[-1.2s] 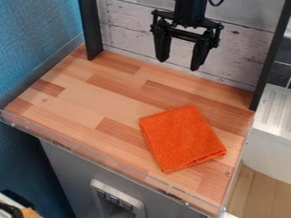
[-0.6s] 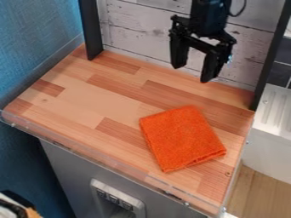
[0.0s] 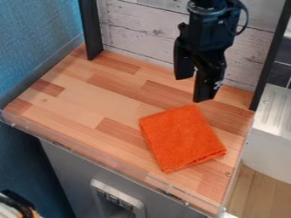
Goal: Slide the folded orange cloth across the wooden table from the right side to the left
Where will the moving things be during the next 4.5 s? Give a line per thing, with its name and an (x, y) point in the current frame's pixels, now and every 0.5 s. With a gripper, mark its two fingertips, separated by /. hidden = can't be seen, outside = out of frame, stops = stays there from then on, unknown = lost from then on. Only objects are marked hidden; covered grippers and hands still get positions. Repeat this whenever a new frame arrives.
folded orange cloth: (181, 138) (181, 138) (181, 138) (181, 138) (182, 138) (178, 135) (152, 125) (127, 114) (115, 107) (107, 102)
black robot gripper: (183, 78)/(200, 101) (182, 106)/(186, 118) (186, 119)/(186, 132) (187, 129)/(184, 143) (187, 139)/(185, 150) (183, 144)/(182, 149) (156, 135)/(158, 139) (133, 125)/(136, 128) (123, 115)/(127, 117) (116, 108)/(121, 109)

